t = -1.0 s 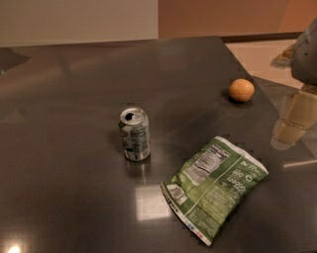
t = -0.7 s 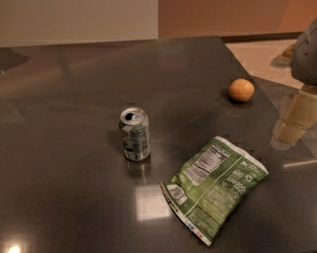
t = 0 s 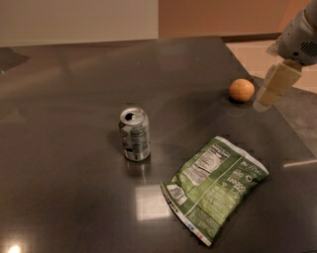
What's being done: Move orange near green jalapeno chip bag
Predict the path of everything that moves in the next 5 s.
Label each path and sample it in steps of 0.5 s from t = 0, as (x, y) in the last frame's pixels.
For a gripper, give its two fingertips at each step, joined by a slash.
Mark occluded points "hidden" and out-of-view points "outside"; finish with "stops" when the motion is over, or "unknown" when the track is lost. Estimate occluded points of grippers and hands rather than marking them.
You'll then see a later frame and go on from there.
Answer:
orange: (241, 90) (241, 90) (241, 90) (241, 90) (241, 90) (241, 90) (240, 91) (239, 91) (237, 91) (238, 101) (237, 113)
robot gripper: (259, 107)/(269, 50) (253, 97)/(267, 49) (249, 94)/(265, 52) (247, 98)/(263, 59) (243, 100)/(259, 63) (241, 99)/(250, 75) (240, 99)/(246, 80) (240, 99)/(245, 81) (240, 99)/(243, 82) (242, 110)/(242, 90) (242, 122)/(241, 100)

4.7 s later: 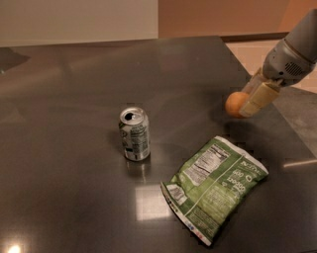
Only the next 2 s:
orange: (239, 105) (237, 117) (236, 124) (237, 128) (238, 129)
robot gripper: (244, 114)/(243, 93) (241, 126)/(240, 103) (241, 134)/(239, 110) (243, 141)/(240, 110) (251, 152)/(244, 98)

